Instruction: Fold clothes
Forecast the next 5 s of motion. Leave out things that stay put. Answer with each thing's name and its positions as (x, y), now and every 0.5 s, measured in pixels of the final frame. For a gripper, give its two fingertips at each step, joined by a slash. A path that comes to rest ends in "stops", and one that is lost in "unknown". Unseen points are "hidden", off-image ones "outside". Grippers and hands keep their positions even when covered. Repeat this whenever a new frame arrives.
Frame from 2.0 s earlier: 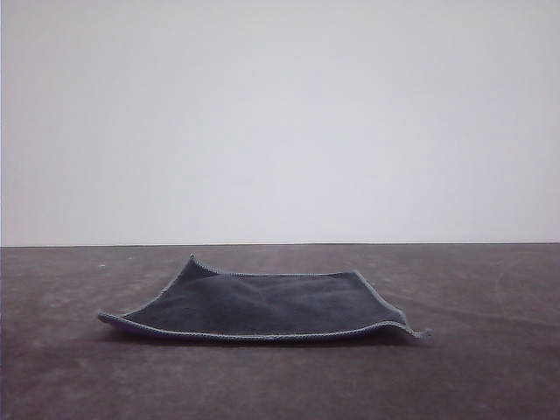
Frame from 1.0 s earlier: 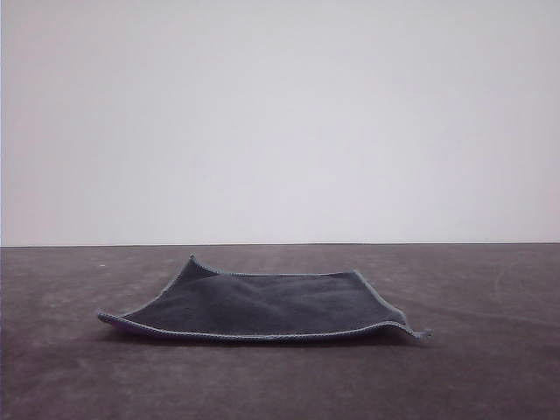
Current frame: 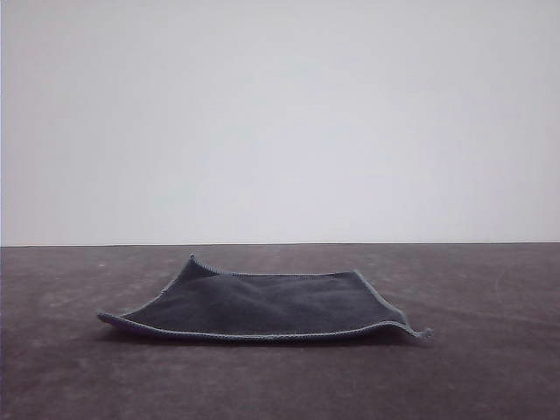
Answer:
robot's left gripper: outside outside (66, 119)/(68, 119) (73, 160)/(89, 152) (84, 167)/(106, 153) (154, 235)/(172, 221) (188, 272)/(205, 259) (196, 274)/(214, 262) (198, 275)/(216, 263) (205, 272)/(210, 269) (206, 269)/(206, 269)
robot's right gripper: outside (558, 1)/(558, 1) (469, 127)/(469, 127) (433, 157)/(464, 177) (421, 149)/(462, 178) (372, 201)/(407, 232) (336, 241)/(367, 272) (320, 243)/(352, 274) (316, 243)/(348, 275) (330, 264)/(337, 272) (338, 261)/(338, 262)

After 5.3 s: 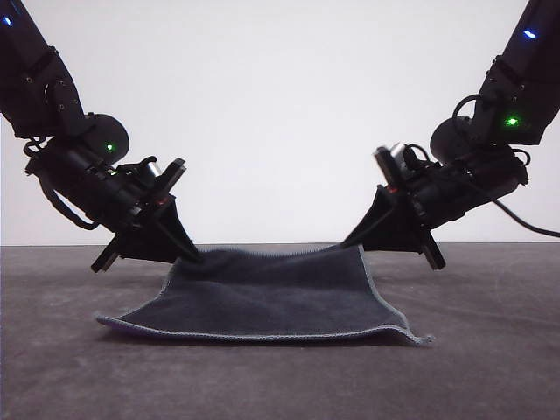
purple and grey cloth: (264, 297) (263, 283) (263, 282) (257, 305) (261, 310) (261, 310) (261, 310) (261, 310) (261, 310) (255, 310) (228, 308)
robot's left gripper: (202, 264)/(202, 264) (187, 243)/(187, 243) (169, 251)/(169, 251) (153, 265)/(170, 237) (149, 263)/(167, 235) (113, 167)/(132, 148) (11, 68)/(36, 52) outside/(20, 56) stops
robot's right gripper: (339, 247)/(340, 248) (347, 247)/(348, 248) (360, 248)/(360, 249) (355, 230)/(365, 263) (363, 204)/(376, 247) (432, 82)/(451, 114) (514, 53)/(544, 76) (438, 252)/(472, 283) (358, 279)/(387, 314) (357, 303)/(359, 304) (297, 259)/(297, 259)

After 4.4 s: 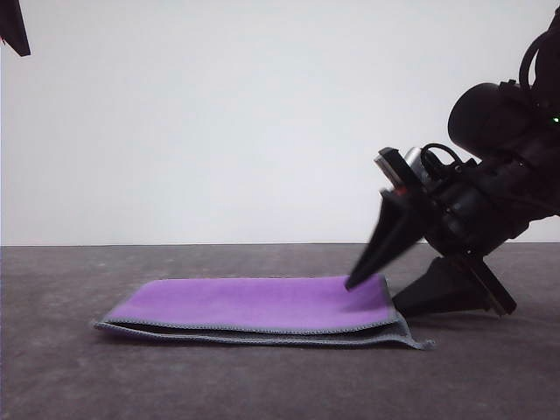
purple and grey cloth: (261, 311) (233, 308) (211, 301) (198, 296) (190, 298) (183, 301) stops
robot's left gripper: outside/(20, 56) outside/(20, 56) outside/(21, 56) outside/(21, 56) outside/(21, 56) outside/(21, 56) outside/(26, 55) (13, 62)/(14, 61) (16, 61)/(17, 60) (5, 73)/(6, 73) outside
robot's right gripper: (354, 297)/(361, 306) (316, 269)/(316, 270) (221, 232)/(221, 233) (152, 240)/(152, 240) (135, 222)/(159, 256) (301, 198)/(327, 218) (528, 148)/(558, 161) outside (556, 143)/(556, 143) (552, 138)/(552, 139) (544, 128)/(544, 129)

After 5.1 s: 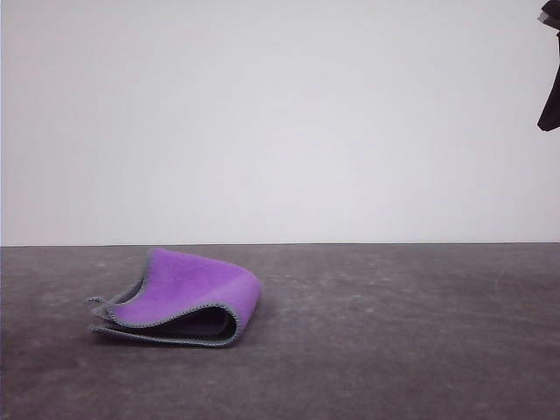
robot's right gripper: (542, 126)/(543, 126) (542, 126)/(542, 126) (542, 126)/(542, 126) outside outside outside stops

